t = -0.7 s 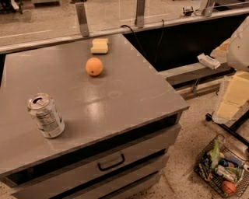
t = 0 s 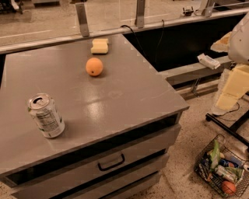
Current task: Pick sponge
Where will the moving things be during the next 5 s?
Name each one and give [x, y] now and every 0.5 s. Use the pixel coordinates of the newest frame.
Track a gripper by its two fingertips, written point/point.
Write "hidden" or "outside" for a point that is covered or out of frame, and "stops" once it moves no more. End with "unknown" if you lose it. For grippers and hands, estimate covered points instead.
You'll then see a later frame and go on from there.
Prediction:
robot gripper: [217, 112]/[212, 48] [199, 87]/[203, 29] [181, 63]/[195, 10] [176, 61]/[189, 10] [159, 50]/[175, 5] [142, 41]/[161, 2] [129, 36]/[149, 4] [118, 34]/[140, 7] [113, 35]/[135, 11] [107, 37]/[129, 17] [103, 42]/[124, 21]

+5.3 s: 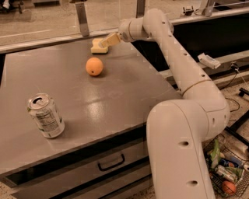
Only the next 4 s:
yellow sponge: [100, 46] [100, 46] [100, 46] [100, 46] [100, 46] [99, 45] [99, 45] [99, 42] [100, 37]
robot gripper: [101, 45]/[121, 24] [99, 48]/[118, 28] [98, 51]/[117, 31] [97, 54]/[115, 35] [96, 56]/[113, 37] [97, 54]/[111, 39] [98, 52]/[108, 41] [99, 49]/[107, 40] [100, 43]/[108, 33]

